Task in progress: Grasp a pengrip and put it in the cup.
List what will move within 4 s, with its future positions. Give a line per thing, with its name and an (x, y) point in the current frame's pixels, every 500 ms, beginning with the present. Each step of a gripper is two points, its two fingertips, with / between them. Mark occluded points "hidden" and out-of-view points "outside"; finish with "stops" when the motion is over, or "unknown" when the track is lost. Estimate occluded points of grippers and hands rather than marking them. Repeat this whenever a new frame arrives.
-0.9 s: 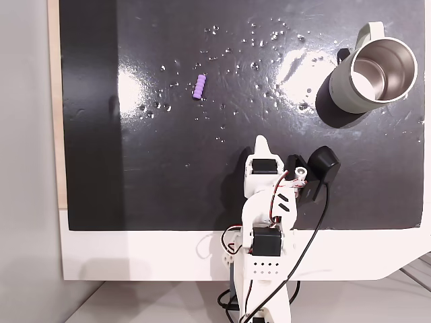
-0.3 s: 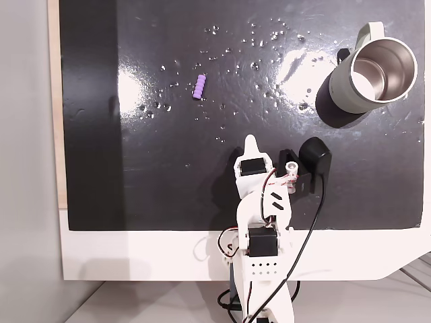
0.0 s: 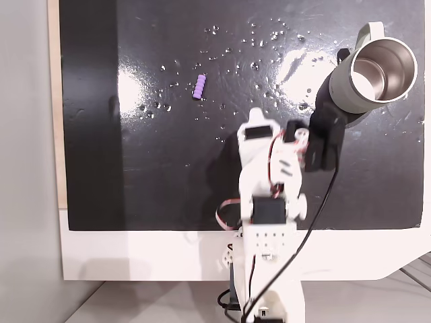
purple pen grip: (199, 87) (199, 87) hidden hidden hidden hidden hidden (376, 55) (390, 68)
gripper: (258, 110)/(258, 110) (239, 69)/(239, 69) (213, 77)/(204, 64) (210, 85)/(200, 74) (204, 92)/(200, 88) (203, 84)/(203, 83) (277, 39)/(277, 38) (395, 55)/(395, 54) (399, 70)/(399, 69)

